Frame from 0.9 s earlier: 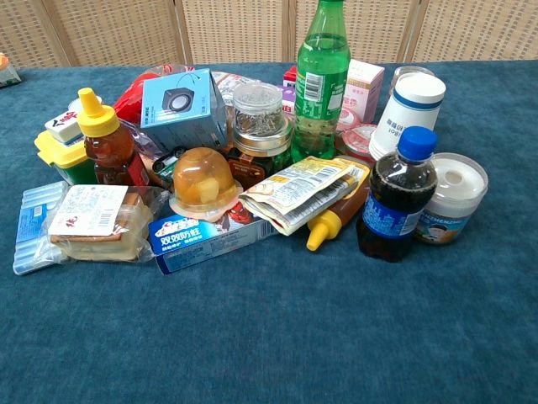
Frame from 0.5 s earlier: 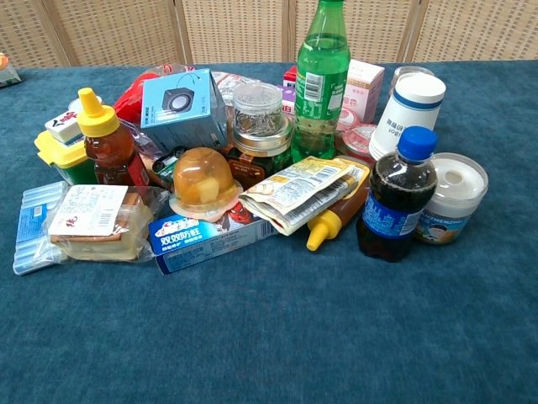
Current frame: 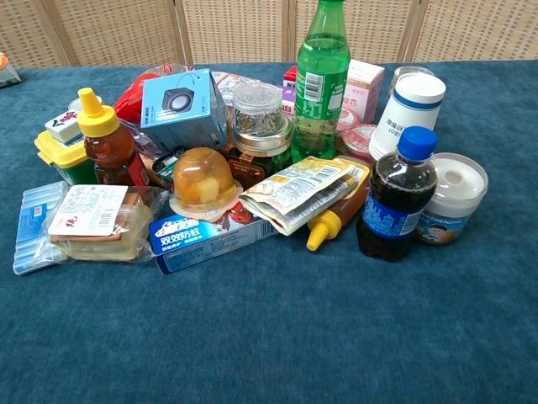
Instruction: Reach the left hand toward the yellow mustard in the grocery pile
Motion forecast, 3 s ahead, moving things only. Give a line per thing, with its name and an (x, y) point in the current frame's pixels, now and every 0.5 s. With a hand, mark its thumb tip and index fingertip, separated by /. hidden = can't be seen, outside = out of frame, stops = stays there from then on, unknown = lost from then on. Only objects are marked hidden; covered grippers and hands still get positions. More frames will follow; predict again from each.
five-fingered robot hand: outside (16, 137)/(59, 56) (37, 136)/(77, 68) (44, 142)/(84, 77) (52, 137)/(88, 85) (57, 141)/(81, 102) (59, 141)/(77, 106)

